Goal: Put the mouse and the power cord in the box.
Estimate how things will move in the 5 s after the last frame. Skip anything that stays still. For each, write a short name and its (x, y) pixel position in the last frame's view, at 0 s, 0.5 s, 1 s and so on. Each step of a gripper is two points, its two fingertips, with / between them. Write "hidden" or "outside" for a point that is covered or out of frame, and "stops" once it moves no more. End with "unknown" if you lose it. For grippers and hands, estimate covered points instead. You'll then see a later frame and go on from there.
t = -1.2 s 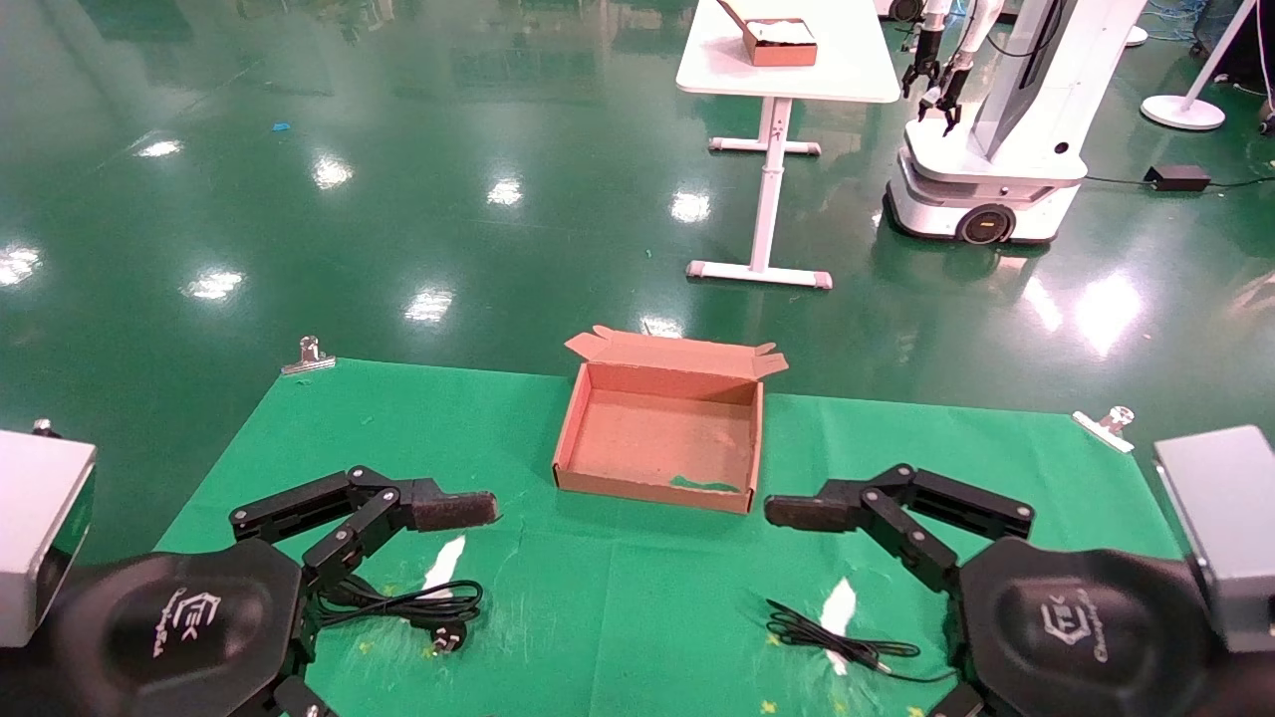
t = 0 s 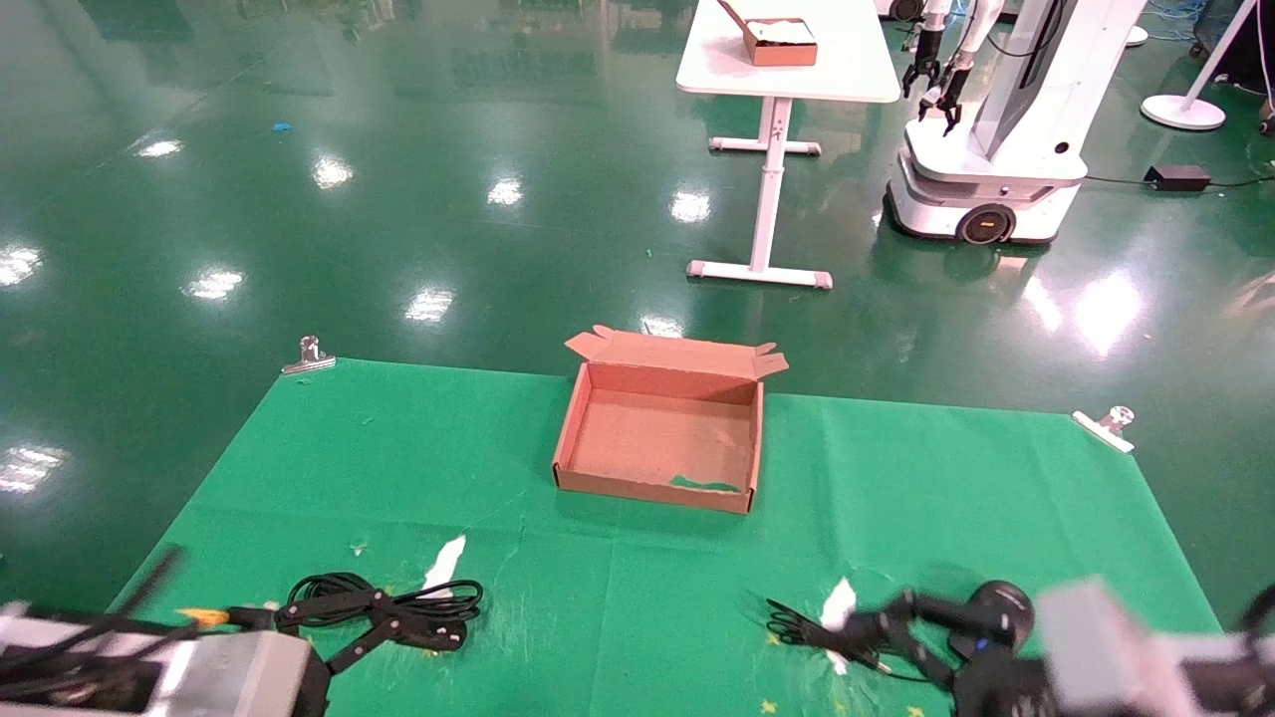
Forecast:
black wired mouse: (990, 623) hidden hidden hidden hidden hidden hidden (879, 474) (764, 463) (682, 455) (683, 458)
bundled black power cord: (388, 607) (388, 607) (388, 607) (388, 607) (388, 607) (399, 593) (453, 523) (506, 452) (495, 388) (511, 358) (582, 368)
robot's left gripper: outside/(456, 650) (399, 653)/(416, 567) (376, 636)/(397, 558) (361, 643)/(386, 568) (367, 637)/(387, 574) (377, 621)/(387, 589) (389, 606)/(392, 593) (494, 455)/(490, 445) (498, 307)/(493, 297) (512, 374)/(510, 364) (615, 394)/(615, 384)
robot's right gripper: outside/(820, 620) (867, 699)/(863, 606) (863, 674)/(852, 590) (875, 675)/(863, 592) (871, 668)/(860, 599) (862, 652)/(856, 614) (865, 595)/(865, 584) (869, 356)/(871, 350) (726, 335)/(730, 329) (727, 359)/(732, 352) (842, 258)/(860, 233)

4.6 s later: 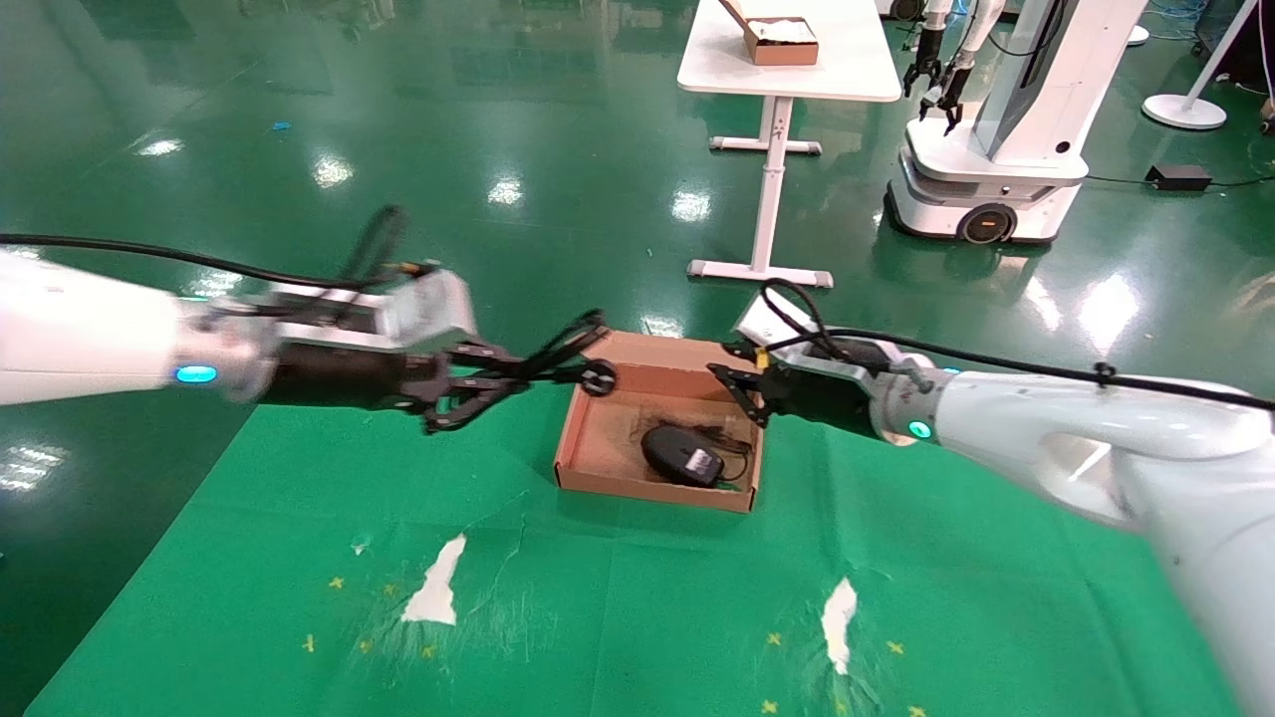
bundled black power cord: (530, 370) (595, 368) (660, 365) (667, 415) (665, 428) stops
robot's left gripper: (531, 379)/(529, 368) (632, 403)/(633, 393) (655, 389)/(657, 379) (654, 392)/(656, 377) (665, 469)/(658, 429) (656, 522)/(632, 446) (601, 570)/(573, 462) (498, 686)/(492, 521) outside/(473, 540) (478, 715)/(477, 536) (479, 714)/(478, 535)
robot's right gripper: (741, 344)/(747, 335) (872, 244)/(894, 212) (999, 286)/(1038, 212) (1027, 326)/(1066, 227) (979, 353)/(1016, 252) (914, 408)/(945, 302) (851, 493)/(875, 374) (793, 629)/(807, 475) (772, 711)/(780, 529) (776, 691)/(786, 517) (777, 686)/(788, 514)

